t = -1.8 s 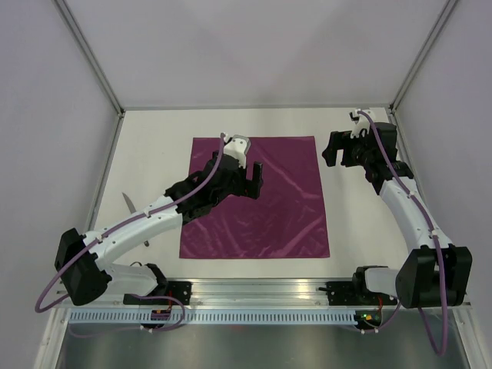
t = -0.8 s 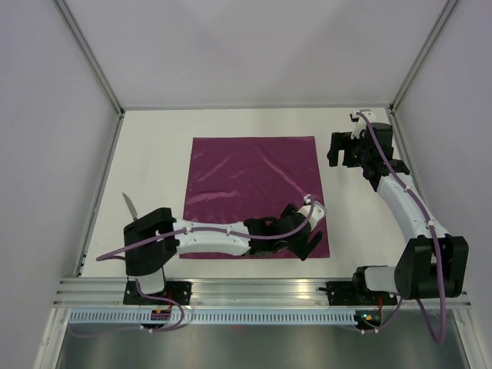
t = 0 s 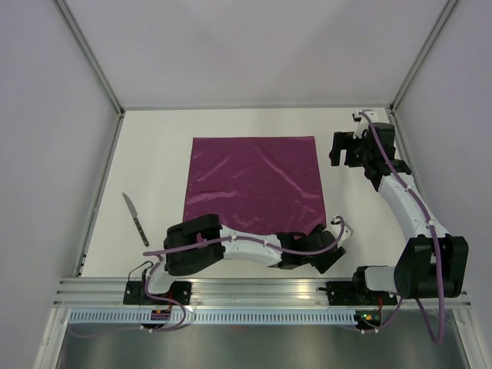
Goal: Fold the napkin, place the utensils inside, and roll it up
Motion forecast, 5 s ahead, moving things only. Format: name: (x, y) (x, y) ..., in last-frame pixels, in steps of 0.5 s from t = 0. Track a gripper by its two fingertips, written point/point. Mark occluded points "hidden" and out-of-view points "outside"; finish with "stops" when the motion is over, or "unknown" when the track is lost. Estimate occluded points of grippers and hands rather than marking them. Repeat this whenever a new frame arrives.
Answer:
purple cloth napkin: (254, 198) (254, 198) (255, 198) (254, 198) (254, 197) (248, 193) (242, 189) (237, 185) (233, 183) stops
robot's left gripper: (320, 247)/(331, 261) (323, 250)/(332, 261) (325, 251)/(328, 255) (325, 250)/(325, 250) (323, 230)/(323, 230) (292, 203)/(292, 203) (257, 181)/(257, 181) (238, 165)/(238, 165) (223, 153)/(223, 153) (215, 149)/(215, 149) (207, 143)/(207, 143)

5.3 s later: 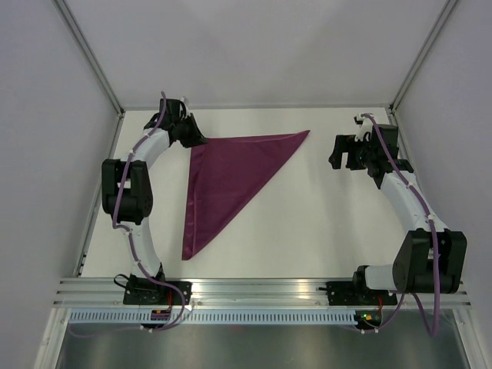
robot's left gripper: (206, 142)/(206, 142) (204, 139)/(204, 139) (202, 135)/(202, 135) (201, 137)/(201, 137) (201, 136)/(201, 136) (194, 142)/(204, 137) (173, 151)/(189, 142) (143, 203)/(159, 190) (136, 225)/(151, 211) (135, 234)/(147, 221) (138, 232)/(145, 224)
robot's right gripper: (331, 159)/(354, 157) (331, 159)/(354, 157) (331, 159)/(354, 158) (331, 160)/(354, 158) (331, 160)/(354, 159) (330, 161)/(354, 159) (328, 162)/(351, 159) (324, 163)/(345, 160) (321, 167)/(342, 165) stops

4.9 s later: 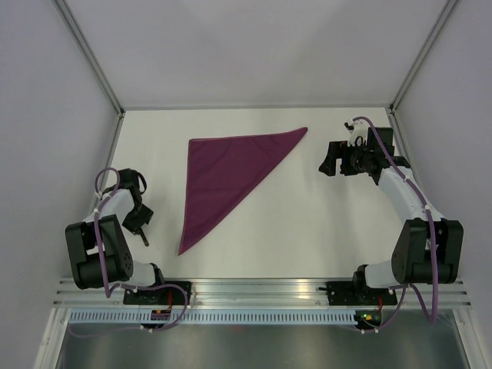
black-handled knife: (135, 219) (136, 218) (136, 213) (140, 203) (145, 190) (187, 176) (231, 169) (239, 173) (246, 178) (250, 181) (250, 182)
robot's left gripper: (137, 234)/(145, 225) (140, 226)/(143, 223) (142, 219)/(142, 218) (147, 211)/(148, 210) (149, 198)/(150, 197) (176, 165)/(177, 165) (229, 179)/(229, 180) (242, 187)/(242, 187) (243, 188)/(244, 188) stops

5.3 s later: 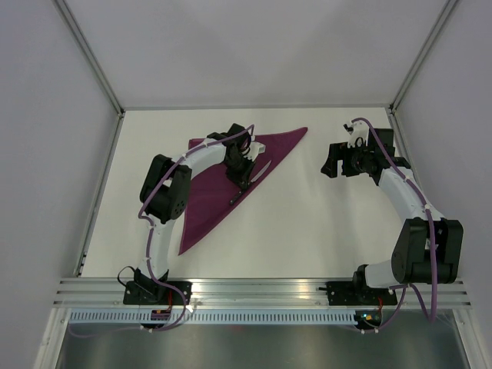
purple cloth napkin: (227, 177) (227, 178) (228, 178) (229, 179) (235, 181) (242, 184) stops
black-handled knife: (251, 182) (252, 184) (253, 185) (254, 187) (260, 190) (266, 194) stops
robot's left gripper: (245, 189)/(246, 190) (246, 190)/(247, 191) (246, 191)/(247, 191) (248, 194)/(249, 194) (254, 197)/(254, 197) (259, 201)/(260, 202) (259, 202)/(265, 206) (258, 200)/(267, 207) (258, 197)/(268, 205) (259, 190)/(269, 198) (260, 174)/(271, 184)

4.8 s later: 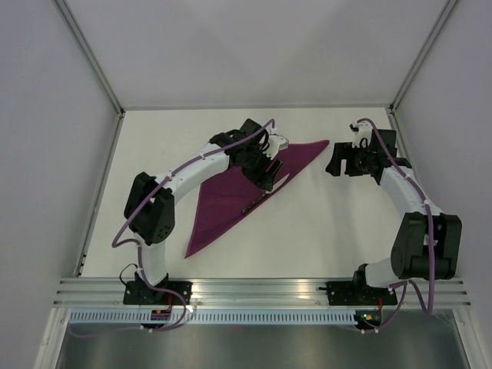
robot's left gripper: (260, 180)/(271, 190) (257, 172)/(269, 182) (252, 169)/(265, 179) (249, 165)/(263, 174) (248, 167)/(262, 176) (248, 167)/(262, 176) (247, 167)/(261, 176) (246, 169)/(260, 177) (241, 171)/(255, 177) (218, 182)/(225, 182) (208, 196)/(208, 196)
robot's right gripper: (327, 169)/(347, 167) (324, 169)/(341, 171) (321, 162)/(337, 166) (320, 151)/(335, 156) (320, 143)/(332, 148) (320, 144)/(327, 148) (321, 146)/(322, 147) (319, 144)/(319, 144) (311, 142)/(311, 142) (285, 152)/(286, 151) (264, 171)/(265, 170)

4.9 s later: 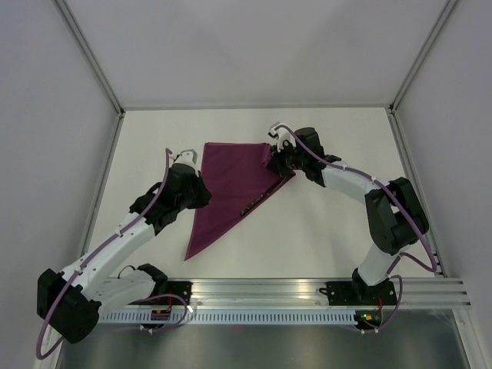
robot's left gripper: (209, 195)/(209, 195) (206, 195)/(206, 195) (207, 196)/(207, 196) (208, 196)/(209, 196) (207, 182)/(208, 182) (177, 143)/(182, 142) (170, 155)/(175, 153) (173, 161)/(178, 159) stops
robot's right gripper: (268, 166)/(268, 166) (255, 183)/(256, 183) (253, 188)/(253, 187) (251, 199)/(253, 195) (245, 207)/(247, 202) (215, 235)/(216, 224) (204, 261)/(201, 245) (200, 262)/(197, 249) (192, 265)/(189, 252) (189, 264)/(186, 255) (188, 259)/(187, 255)

